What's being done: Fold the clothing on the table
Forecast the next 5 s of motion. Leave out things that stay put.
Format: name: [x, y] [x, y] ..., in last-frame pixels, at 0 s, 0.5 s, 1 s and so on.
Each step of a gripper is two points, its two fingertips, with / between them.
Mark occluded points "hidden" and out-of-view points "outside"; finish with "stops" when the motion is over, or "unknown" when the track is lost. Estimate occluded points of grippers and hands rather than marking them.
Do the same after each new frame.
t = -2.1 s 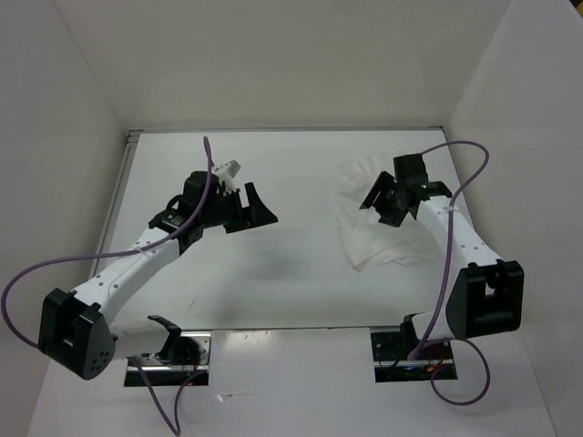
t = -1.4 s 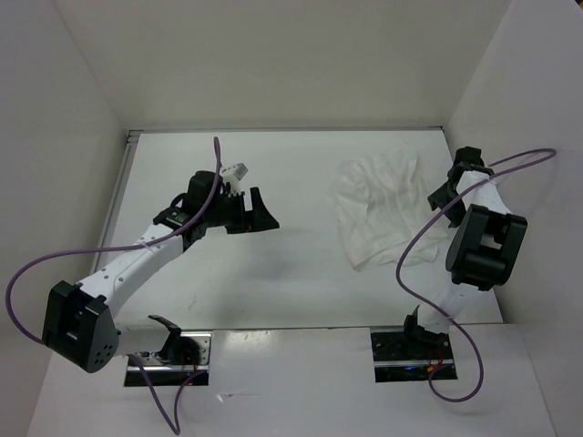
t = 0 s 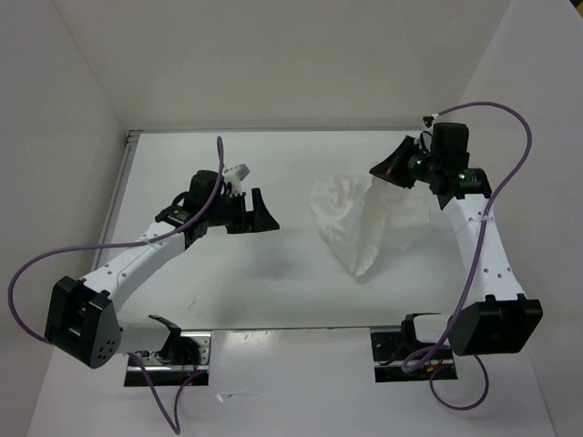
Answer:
white pleated skirt: [367, 216] [354, 218] [343, 227] [332, 235] [324, 241] [324, 242] [329, 239] [329, 234] [290, 240] [267, 244] [267, 244]
robot's left gripper: [258, 228]/[278, 226] [254, 224]/[274, 221] [243, 223]/[263, 219] [262, 220]/[282, 226] [299, 193]/[322, 199] [303, 184]/[325, 185] [324, 191]/[324, 191] [347, 171]/[347, 171] [266, 179]/[266, 179] [249, 189]/[249, 189] [251, 191]/[251, 191]
robot's right gripper: [371, 170]/[371, 170] [384, 164]/[384, 164] [342, 131]/[342, 131] [327, 135]/[343, 141] [368, 147]/[389, 154] [381, 164]/[401, 173] [385, 164]/[404, 173] [409, 167]/[428, 179] [402, 169]/[420, 181] [333, 200]/[349, 201] [283, 200]/[298, 193]

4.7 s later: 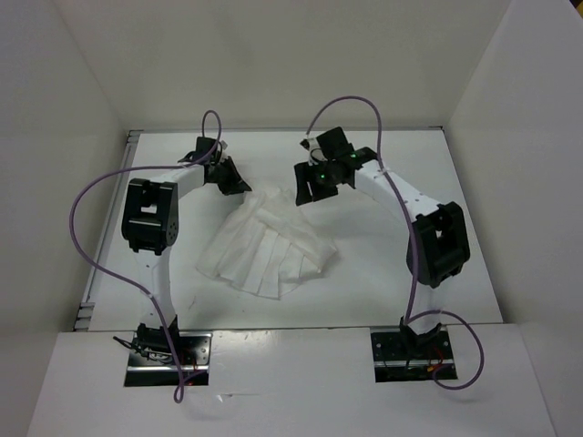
white pleated skirt: [267, 244] [267, 244] [267, 244] [274, 237] [287, 223] [291, 230] [294, 234] [295, 235] [295, 235] [294, 230] [293, 195]
robot's left gripper: [250, 190]/[250, 190] [251, 191]/[251, 191] [251, 192]/[251, 192] [252, 193]/[252, 193] [247, 184]/[247, 184] [248, 196]/[257, 188] [252, 195]/[252, 195] [254, 197]/[254, 197] [255, 195]/[255, 195] [248, 192]/[248, 192] [251, 175]/[251, 175]
robot's right gripper: [298, 203]/[313, 199] [278, 209]/[291, 202] [272, 218]/[281, 212] [282, 217]/[282, 217] [345, 166]/[349, 166] [351, 165]/[362, 167] [344, 170]/[355, 172] [335, 183]/[345, 184] [332, 181]/[339, 182] [348, 180]/[348, 180] [352, 170]/[352, 170]

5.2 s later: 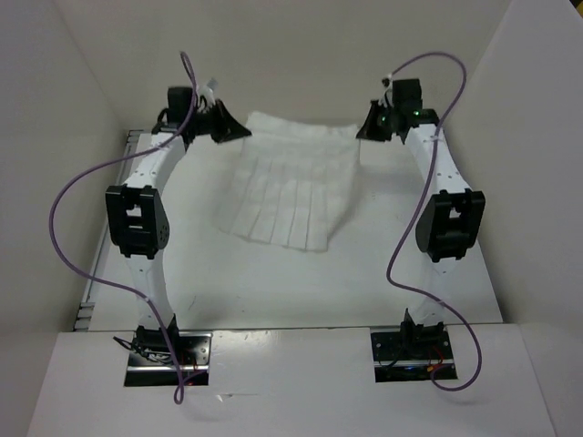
white pleated skirt: [292, 181] [309, 86] [313, 155] [318, 224] [321, 242] [325, 236] [327, 231] [327, 231] [327, 231] [314, 233] [307, 227]
robot's left gripper: [250, 132]/[250, 132] [245, 116]/[245, 116] [265, 249]/[265, 249] [260, 232]/[260, 232] [268, 211]/[268, 211] [269, 212]/[269, 212] [248, 193]/[266, 184] [295, 207]/[296, 207] [304, 215]/[305, 215] [290, 209]/[291, 208] [307, 240]/[307, 240]
robot's right gripper: [359, 137]/[359, 137] [376, 104]/[376, 104] [352, 258]/[352, 258] [365, 254]/[365, 254] [378, 236]/[378, 236] [377, 221]/[377, 221] [380, 192]/[404, 207] [382, 222]/[407, 240] [374, 244]/[396, 259] [371, 258]/[371, 258] [366, 241]/[366, 241]

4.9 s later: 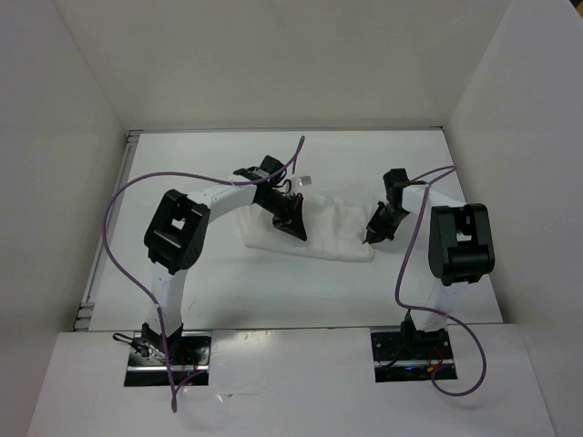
white pleated skirt: [307, 227] [306, 225] [303, 222] [299, 218] [300, 218] [295, 218] [297, 218] [297, 220] [296, 221] [294, 222] [289, 223]
robot's left gripper: [306, 239]/[306, 239] [318, 241]/[318, 241] [315, 243]/[315, 243] [314, 234]/[314, 234] [251, 202]/[252, 202] [247, 224]/[248, 224] [267, 227]/[267, 226] [257, 223]/[260, 222] [276, 194]/[278, 193] [267, 242]/[269, 242] [257, 211]/[268, 205]
robot's right gripper: [366, 243]/[366, 243] [362, 240]/[362, 240] [357, 217]/[357, 217] [347, 210]/[347, 210] [349, 208]/[349, 208] [340, 205]/[340, 205] [293, 212]/[293, 212] [264, 210]/[274, 213] [312, 162]/[321, 168] [330, 181]/[339, 187] [337, 184]/[348, 190]

